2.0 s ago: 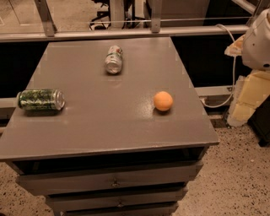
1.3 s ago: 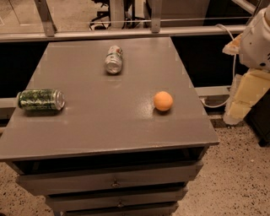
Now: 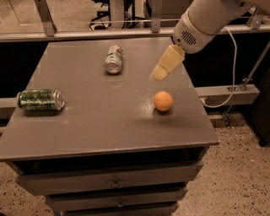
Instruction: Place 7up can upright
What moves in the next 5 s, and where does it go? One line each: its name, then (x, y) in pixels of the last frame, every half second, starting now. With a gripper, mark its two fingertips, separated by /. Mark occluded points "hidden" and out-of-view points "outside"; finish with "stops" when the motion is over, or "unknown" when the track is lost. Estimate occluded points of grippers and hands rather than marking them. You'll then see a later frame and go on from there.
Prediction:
silver and green 7up can: (114, 59) (114, 59) (114, 59) (114, 59) (114, 59) (114, 59) (114, 59) (117, 59) (118, 55) (127, 46) (135, 41)
robot gripper with yellow fingers: (152, 81)/(154, 76) (130, 62)/(135, 58) (115, 54)/(131, 50) (104, 50)/(136, 48) (92, 47)/(140, 46) (94, 53)/(139, 47) (95, 58)/(139, 48) (105, 59)/(130, 53) (108, 55)/(128, 50) (117, 44)/(135, 38) (123, 38)/(140, 32)

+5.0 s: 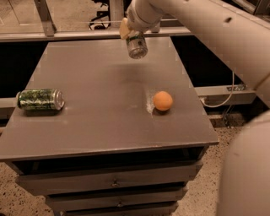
silver and green 7up can: (135, 41) (140, 41) (145, 41) (151, 39) (161, 31) (170, 29) (179, 39) (182, 43) (180, 45) (176, 49) (178, 57)
robot gripper with yellow fingers: (123, 38)/(140, 32) (128, 37)/(141, 30) (133, 35)/(142, 27) (140, 33)/(146, 23) (149, 26)/(157, 15) (160, 25)/(169, 12) (171, 33)/(179, 22) (174, 37)/(183, 26) (173, 39)/(181, 28) (171, 45)/(178, 33) (173, 55)/(179, 41)

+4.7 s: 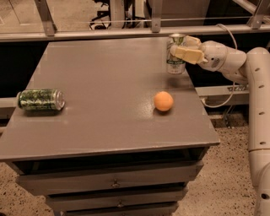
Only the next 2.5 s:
silver and green 7up can: (176, 54) (179, 59) (178, 63) (177, 66) (177, 69) (179, 69)
robot gripper with yellow fingers: (172, 50)/(178, 38) (174, 57)/(180, 43) (174, 63)/(179, 46) (174, 68)/(177, 48) (179, 80)/(180, 43) (193, 78)/(196, 37)

